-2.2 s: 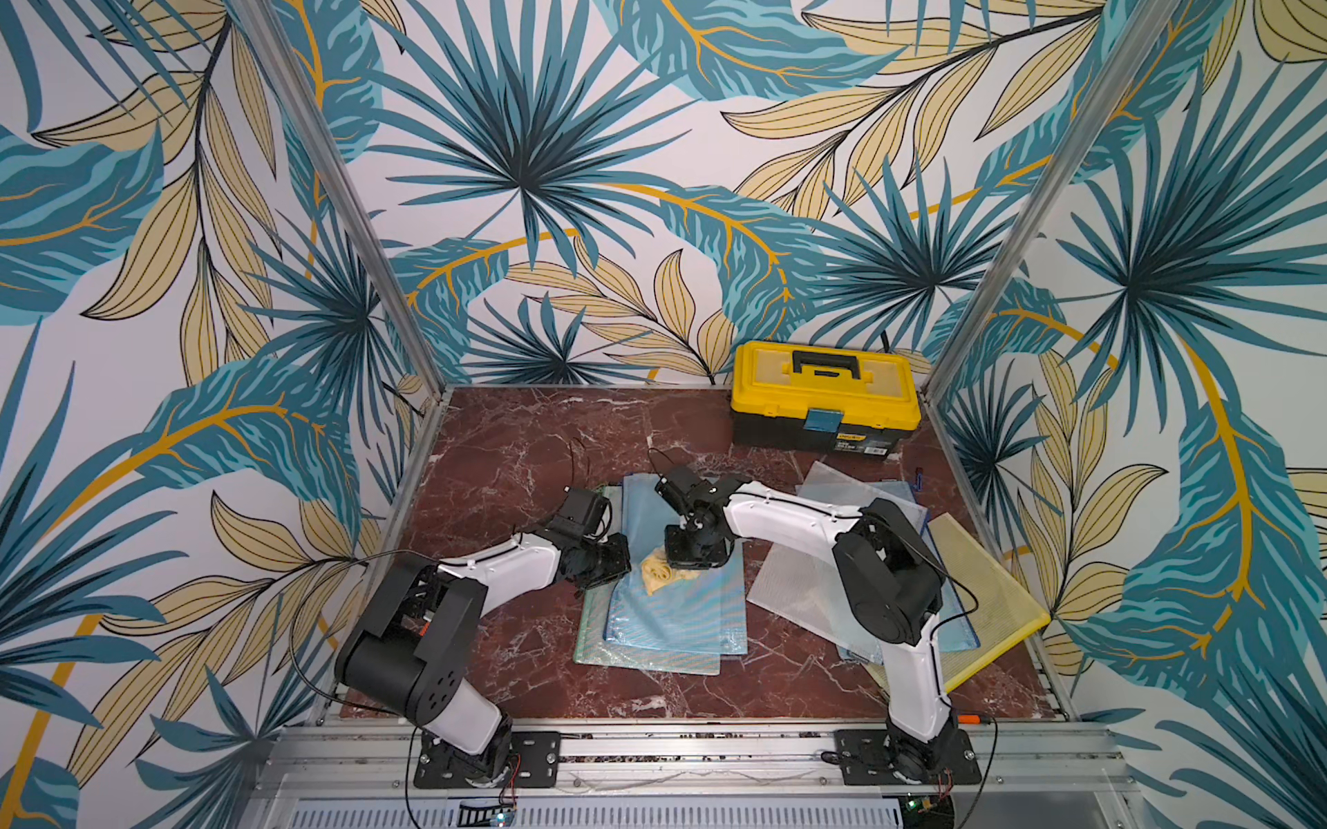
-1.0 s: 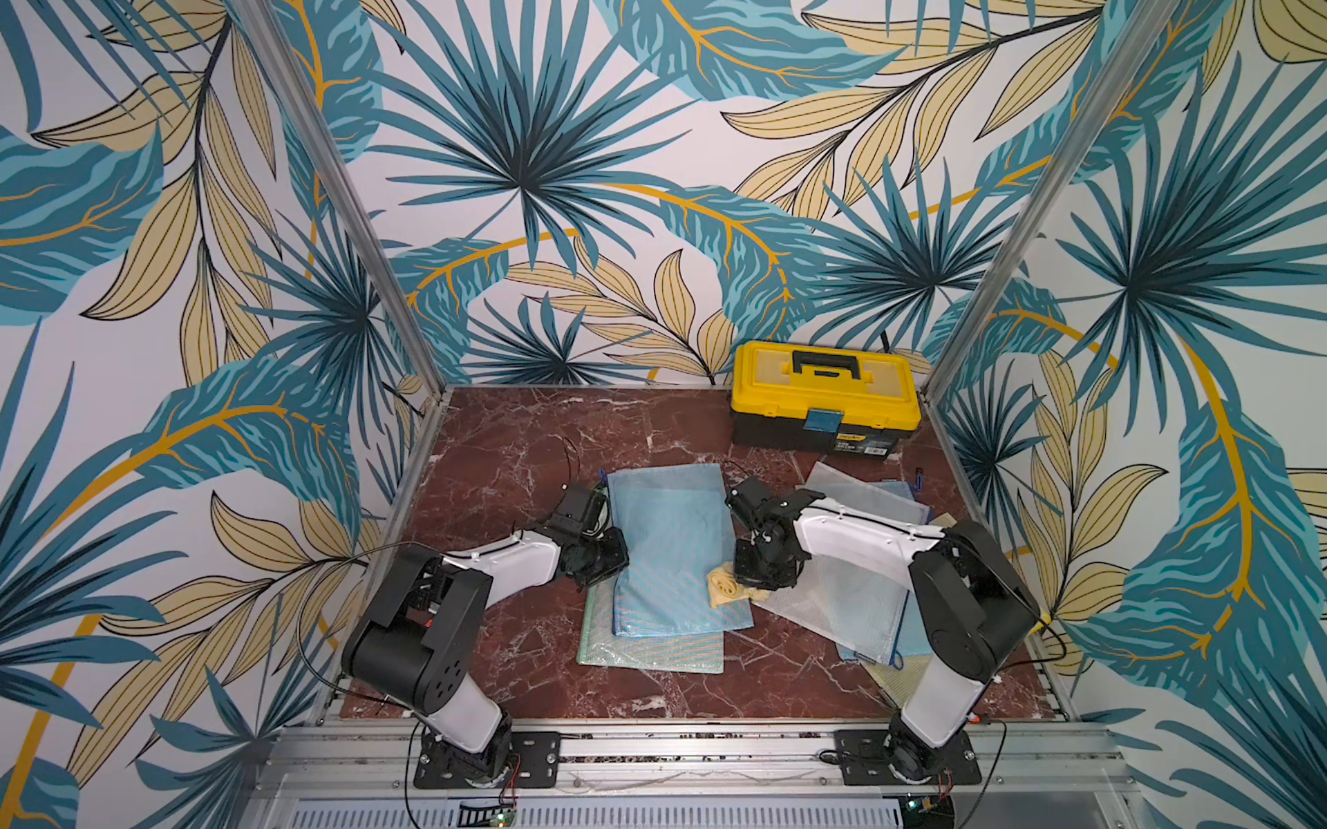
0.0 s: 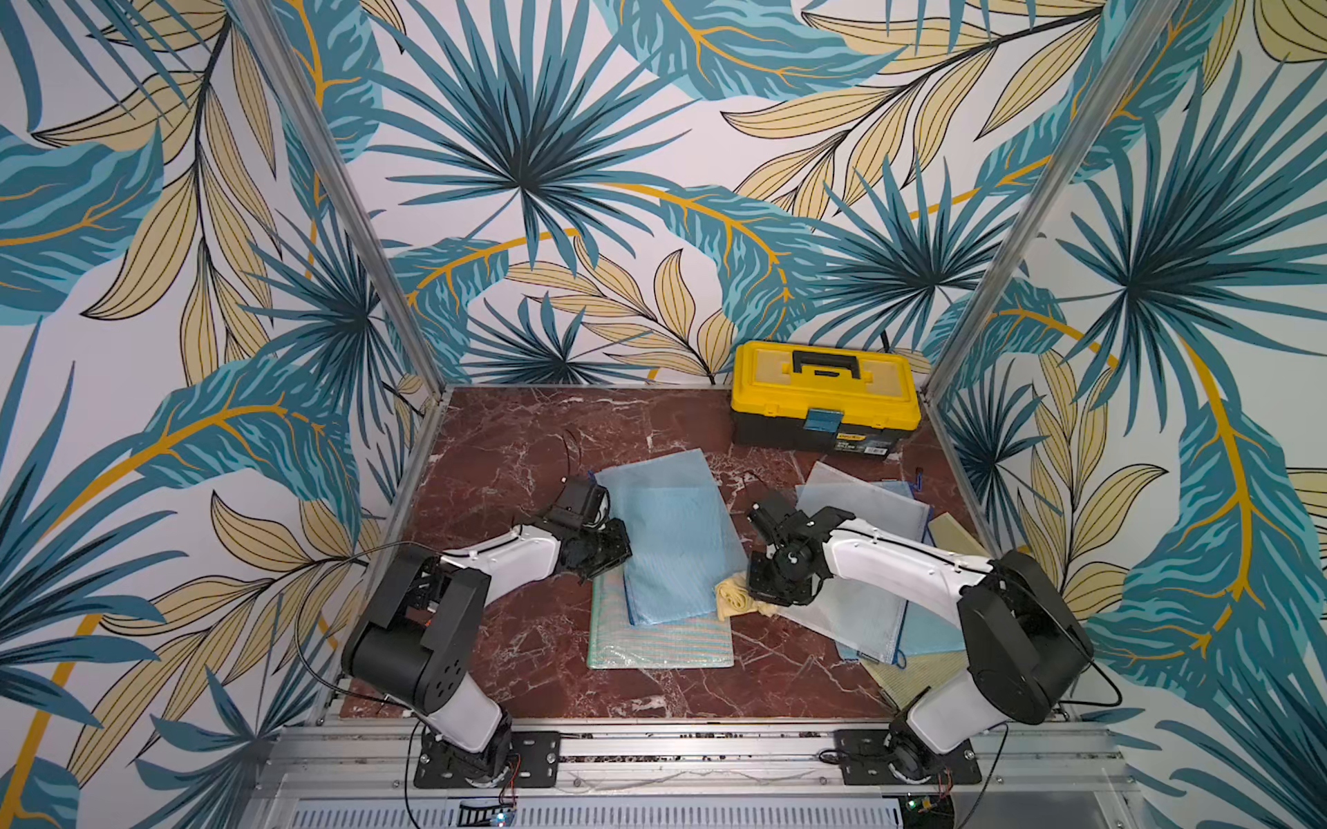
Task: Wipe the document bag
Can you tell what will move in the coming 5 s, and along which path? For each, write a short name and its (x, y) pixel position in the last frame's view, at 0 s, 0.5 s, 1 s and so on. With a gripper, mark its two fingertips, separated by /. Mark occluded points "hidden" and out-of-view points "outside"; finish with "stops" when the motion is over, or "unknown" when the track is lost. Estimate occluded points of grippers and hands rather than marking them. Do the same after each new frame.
blue mesh document bag: (676, 539) (674, 514) (646, 515) (618, 517) (612, 524) (685, 549) (702, 547) (700, 546) (699, 545) (696, 548) (683, 561)
yellow cloth: (742, 599) (767, 510) (779, 517) (791, 525) (804, 532) (808, 544) (758, 571) (737, 591) stops
robot's left gripper: (628, 553)/(629, 553) (646, 514)/(647, 513) (622, 498)/(624, 498) (552, 486)/(554, 486) (627, 517)/(628, 518) (703, 528)/(736, 540) (623, 498)/(670, 504) (647, 521)/(679, 529) (643, 509)/(673, 518) (643, 512)/(668, 519) (663, 545)/(678, 545)
robot's right gripper: (756, 596)/(762, 597) (781, 511)/(786, 512) (816, 512)/(822, 513) (813, 526)/(819, 527) (822, 532)/(828, 534) (844, 539)/(850, 541) (769, 570)/(775, 570) (756, 591)/(762, 591) stops

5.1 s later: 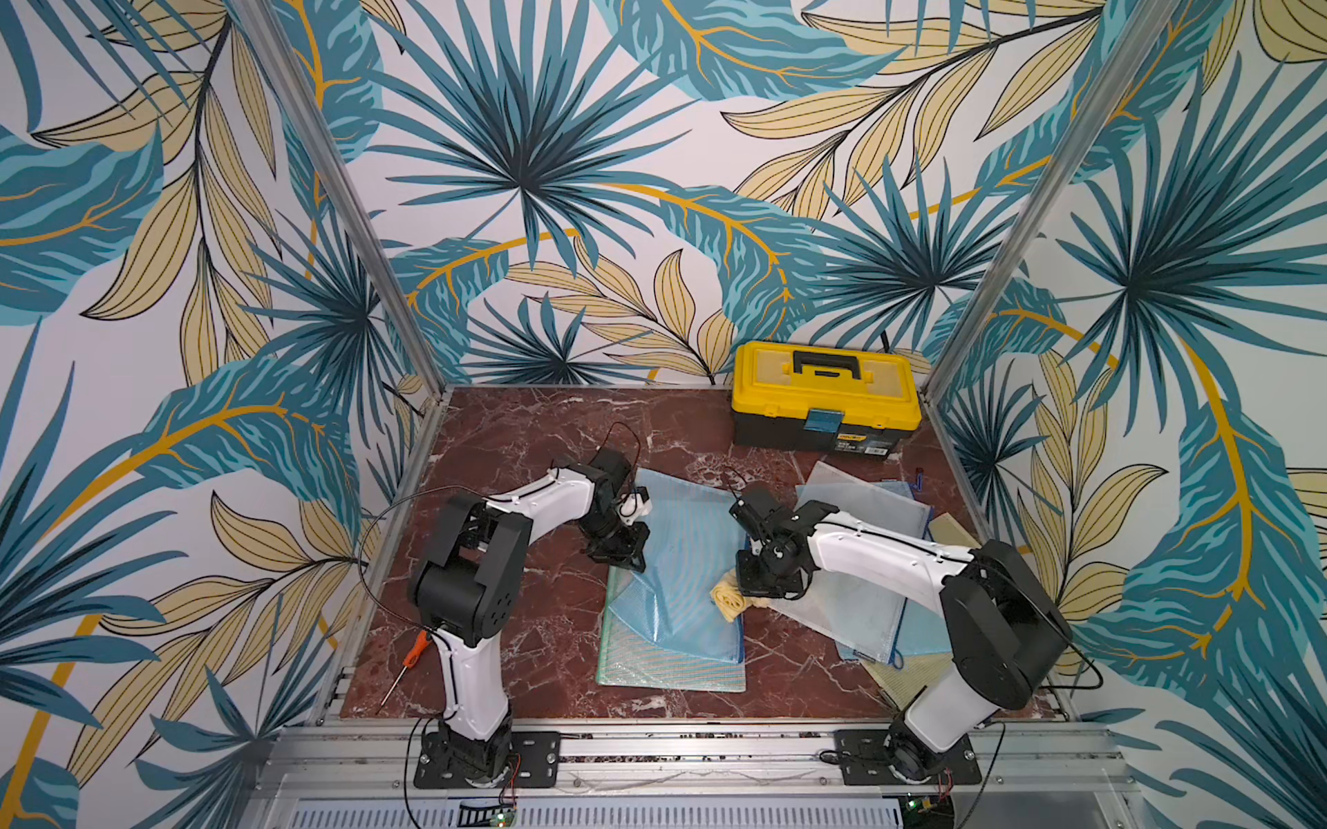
blue mesh document bag: (680, 564) (682, 565) (689, 579) (697, 584) (699, 584) (699, 584) (699, 584) (700, 573) (696, 563) (690, 558) (687, 553)
yellow cloth: (732, 595) (727, 590) (699, 579) (699, 584) (708, 561) (716, 529) (679, 534) (690, 565) (697, 587) (720, 598) (692, 619)
robot's left gripper: (663, 546)/(678, 545) (652, 546)/(659, 546) (644, 579)/(660, 580) (653, 588)/(653, 588) (649, 600)/(650, 599) (650, 599)/(651, 599) (652, 597)/(652, 597) (653, 581)/(653, 581) (648, 577)/(649, 577) (640, 570)/(641, 570) (635, 568)/(636, 567)
robot's right gripper: (754, 601)/(759, 601) (754, 600)/(759, 601) (720, 572)/(725, 572) (714, 583)/(719, 583) (713, 565)/(718, 566) (728, 515)/(733, 516) (671, 538)/(676, 539) (721, 557)/(726, 558) (762, 576)/(767, 577) (678, 611)/(683, 611) (721, 610)/(727, 610)

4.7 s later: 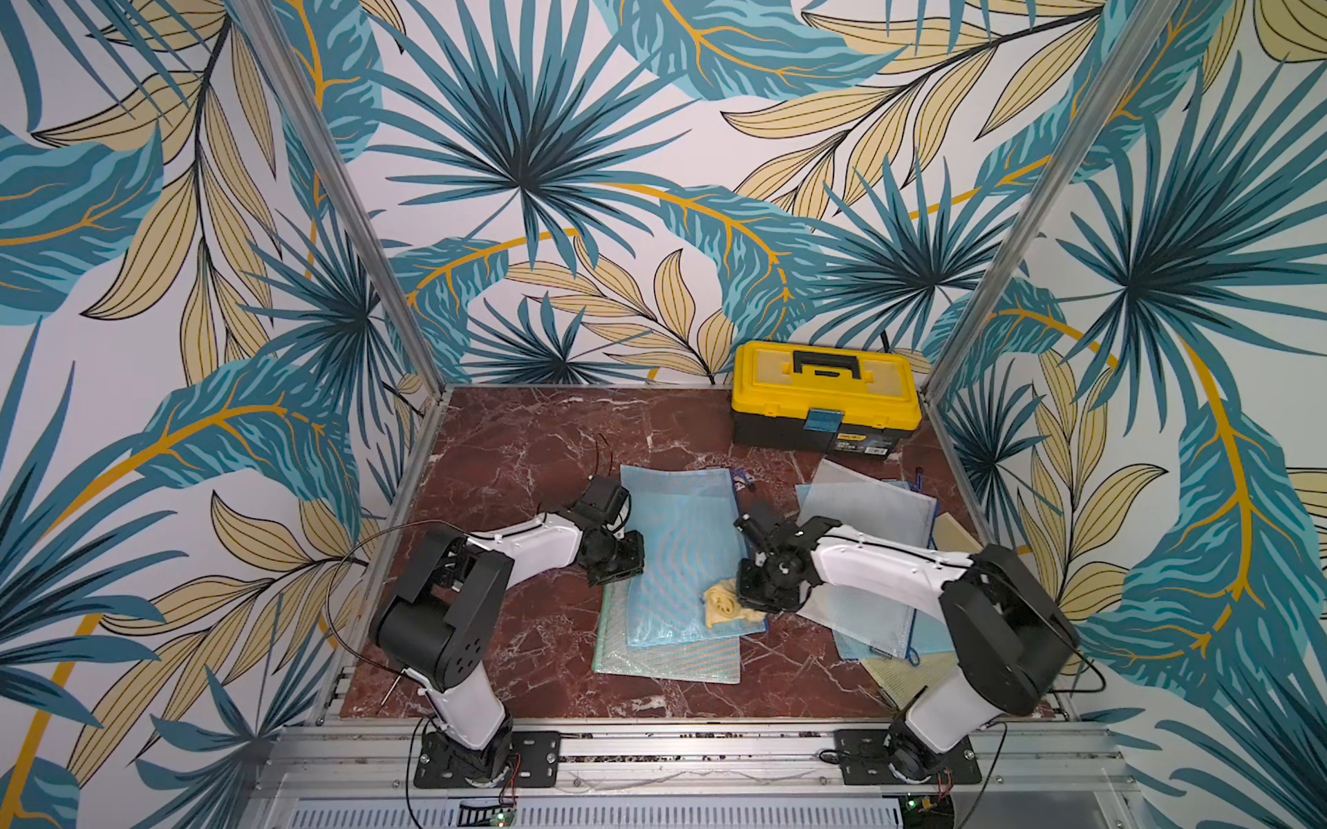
blue mesh document bag: (688, 555) (686, 551) (680, 539) (738, 522) (872, 528) (902, 580) stops
green mesh document bag: (670, 584) (668, 582) (670, 584) (670, 584) (670, 584) (670, 584) (670, 584) (675, 583) (681, 584) (694, 586) (696, 588)
yellow cloth: (728, 605) (668, 628) (740, 603) (887, 504) (944, 509) (854, 526) (707, 574) (697, 577) (664, 565) (653, 534) (687, 521)
robot's left gripper: (639, 570)/(640, 570) (636, 568)/(636, 567) (641, 552)/(642, 552) (738, 498)/(738, 498) (852, 505)/(856, 508) (727, 516)/(758, 521) (594, 567)/(626, 563) (611, 570)/(628, 567) (619, 572)/(620, 572) (633, 589)/(634, 589) (628, 596)/(629, 596)
robot's right gripper: (743, 606)/(748, 607) (685, 621)/(691, 621) (757, 601)/(763, 602) (896, 505)/(902, 508) (953, 512)/(959, 516) (868, 527)/(875, 529) (726, 568)/(732, 568) (711, 574)/(716, 574) (691, 564)/(696, 564) (655, 529)/(660, 529) (725, 514)/(730, 515)

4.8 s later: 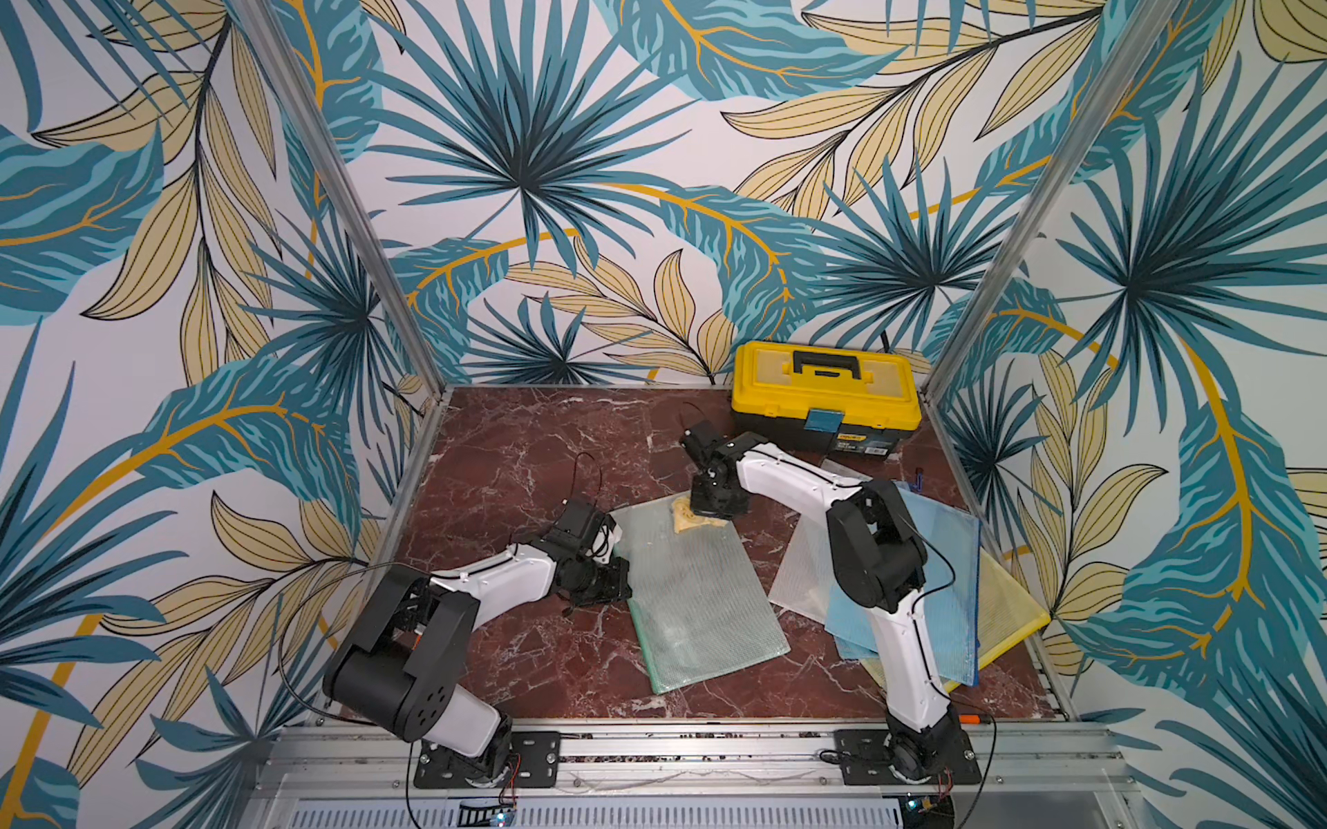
green mesh document bag: (697, 587) (695, 591) (694, 596) (692, 596) (691, 590) (690, 587) (687, 589) (682, 580) (679, 576) (677, 574) (639, 551)
yellow cloth: (695, 514) (675, 532) (655, 549) (652, 564) (676, 574) (713, 587) (662, 623) (691, 624) (665, 636) (665, 648) (755, 637)
robot's left gripper: (630, 595)/(631, 595) (627, 597)/(628, 597) (622, 599)/(623, 598) (624, 594)/(625, 593) (627, 576)/(627, 575) (626, 577)/(626, 577) (624, 579)/(625, 579) (617, 575)/(618, 574) (615, 573)/(616, 573) (614, 573)/(615, 572) (602, 557)/(603, 556)
robot's right gripper: (709, 512)/(714, 513) (638, 525)/(643, 525) (749, 526)/(754, 527) (684, 559)/(689, 560) (670, 574)/(675, 574) (749, 587)/(755, 588) (692, 615)/(697, 615) (673, 619)/(679, 619) (757, 635)/(763, 636) (666, 644)/(672, 644) (781, 642)/(787, 643)

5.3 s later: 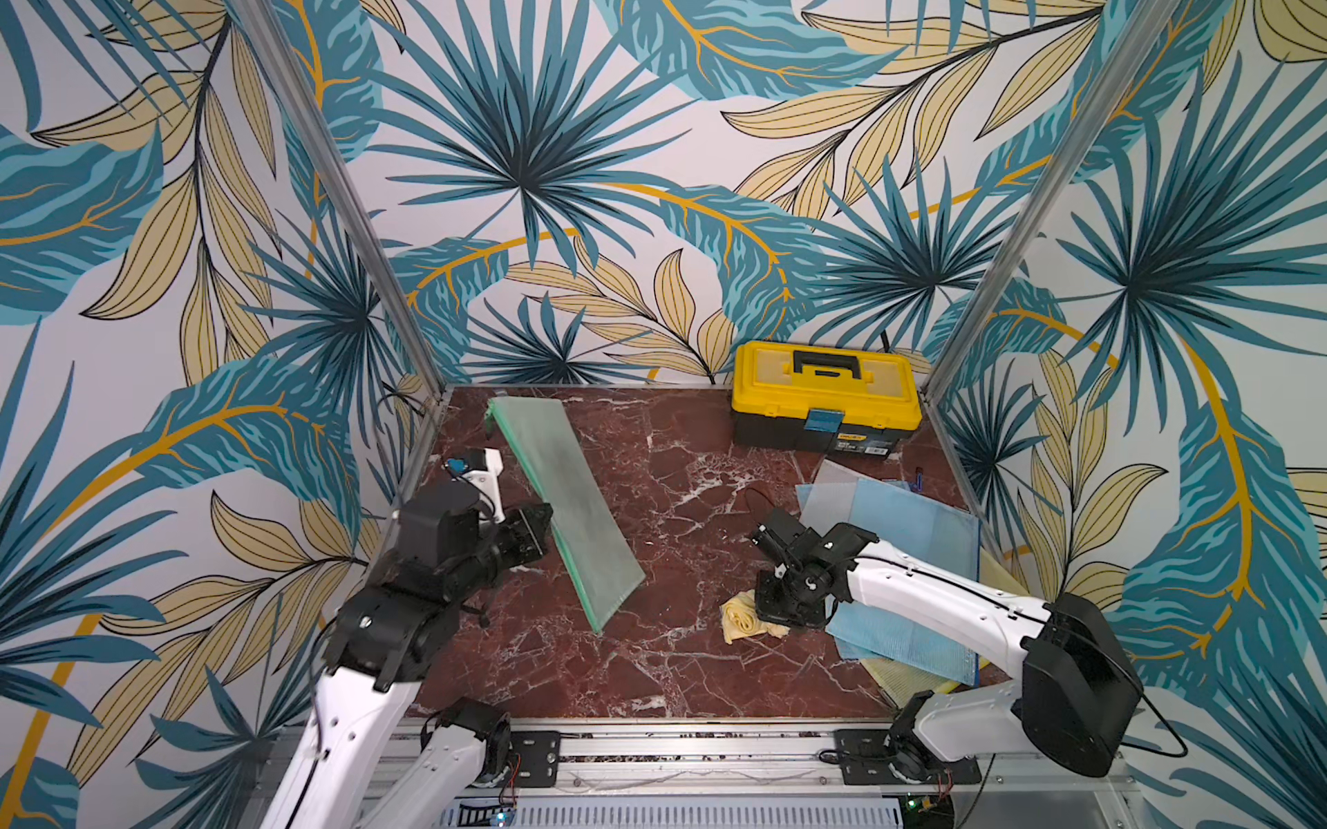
green mesh document bag: (564, 508) (594, 537) (671, 540) (658, 547) (663, 560) (668, 574) (674, 571) stops
yellow cloth: (749, 618) (750, 613) (742, 602) (694, 571) (729, 567) (765, 564) (743, 580) (728, 591) stops
robot's left gripper: (550, 509)/(551, 509) (583, 502)/(585, 502) (667, 499)/(668, 500) (638, 492)/(639, 492) (637, 529)/(638, 529) (707, 531)/(724, 530) (627, 518)/(673, 508) (605, 565)/(644, 555) (628, 559)/(654, 553) (642, 567)/(659, 562) (631, 571)/(652, 563)
robot's right gripper: (765, 617)/(771, 618) (767, 611)/(772, 612) (774, 615)/(780, 616) (654, 565)/(659, 566) (713, 565)/(717, 567) (789, 565)/(795, 566) (756, 575)/(762, 576) (744, 588)/(749, 589) stops

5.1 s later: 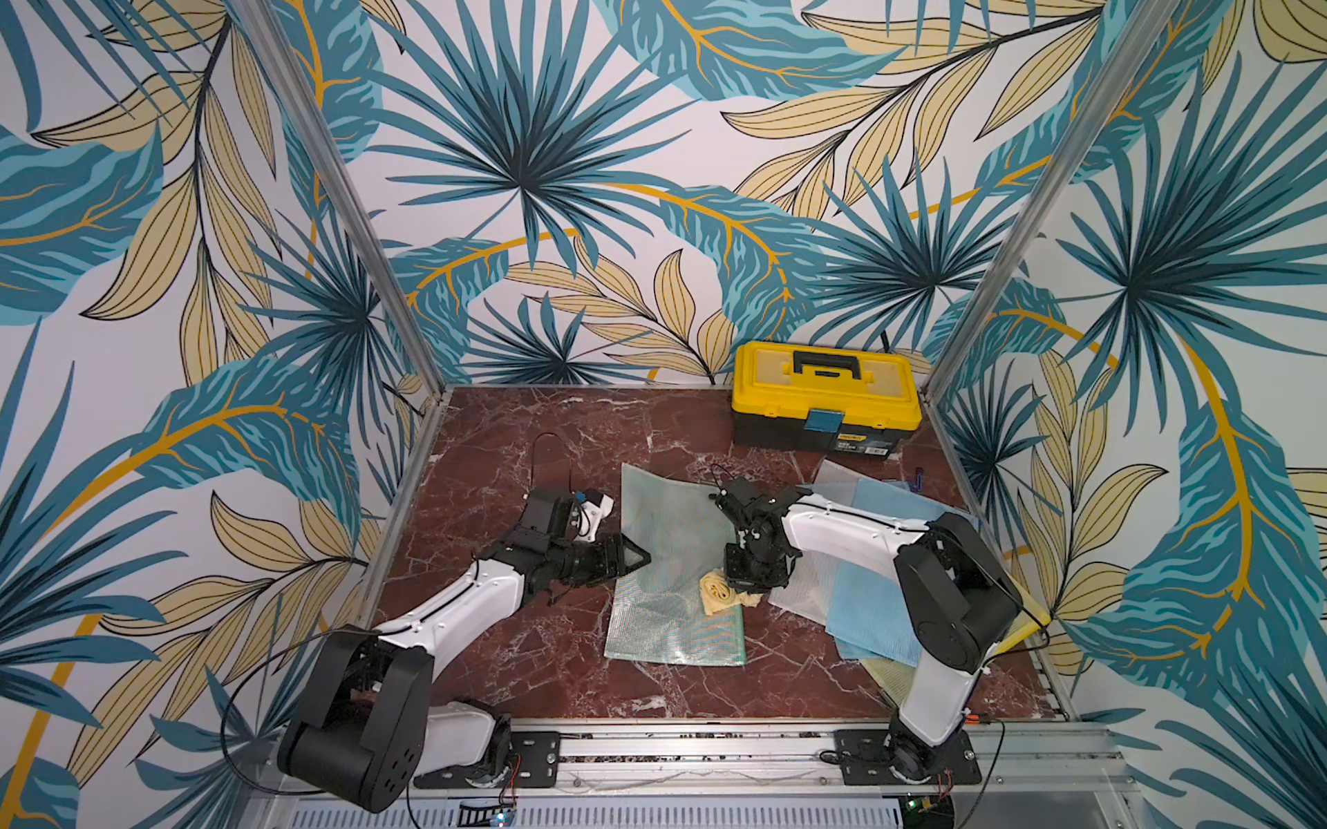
green mesh document bag: (680, 568) (682, 568) (673, 575) (680, 580) (689, 582) (699, 587) (706, 596) (700, 597) (686, 579) (680, 558) (678, 558)
yellow cloth: (726, 593) (726, 593) (714, 593) (688, 571) (678, 551) (667, 534) (672, 533) (731, 538) (737, 566) (650, 604) (728, 613)
robot's left gripper: (629, 566)/(649, 559) (638, 567)/(646, 564) (627, 594)/(627, 594) (632, 600)/(632, 600) (640, 600)/(641, 599) (653, 600)/(654, 600) (660, 607)/(661, 607) (653, 601)/(654, 600) (638, 585)/(639, 584) stops
robot's right gripper: (737, 591)/(743, 592) (737, 591)/(743, 592) (736, 590)/(741, 590) (670, 572)/(676, 572) (708, 551)/(713, 551) (719, 525)/(723, 526) (663, 532)/(668, 532) (736, 540)/(741, 541) (741, 571)/(746, 572) (657, 599)/(663, 599) (735, 608)/(740, 609)

